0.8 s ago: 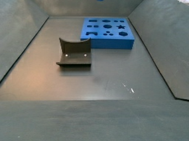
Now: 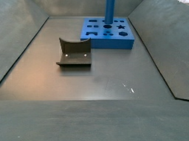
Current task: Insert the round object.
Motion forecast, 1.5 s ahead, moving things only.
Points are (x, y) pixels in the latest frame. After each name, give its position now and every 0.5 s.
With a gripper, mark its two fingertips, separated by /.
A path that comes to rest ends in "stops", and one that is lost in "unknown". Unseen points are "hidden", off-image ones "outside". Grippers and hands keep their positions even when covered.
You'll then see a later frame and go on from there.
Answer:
blue round peg: (110, 11) (109, 14) (109, 14) (108, 16)
gripper: outside (104, 1)/(116, 1) (104, 7)/(115, 7) (103, 14)/(114, 14)

